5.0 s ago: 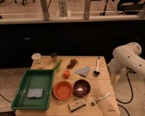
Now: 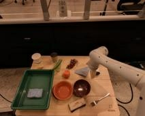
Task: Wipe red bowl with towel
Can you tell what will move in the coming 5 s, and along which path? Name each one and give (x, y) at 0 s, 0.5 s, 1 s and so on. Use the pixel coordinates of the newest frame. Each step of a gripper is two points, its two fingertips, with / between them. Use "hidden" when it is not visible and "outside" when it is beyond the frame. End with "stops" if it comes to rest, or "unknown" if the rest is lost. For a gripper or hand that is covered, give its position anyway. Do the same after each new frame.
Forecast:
robot's right gripper: (90, 77)/(84, 65) (90, 77)/(84, 65) (90, 77)/(83, 65) (89, 76)/(82, 66) (89, 76)/(82, 66) (89, 76)/(82, 66) (89, 76)/(82, 66) stops

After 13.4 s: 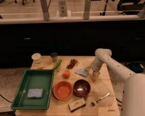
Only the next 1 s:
robot's right gripper: (93, 79)/(83, 70) (92, 78)/(82, 69) (89, 77)/(81, 70)

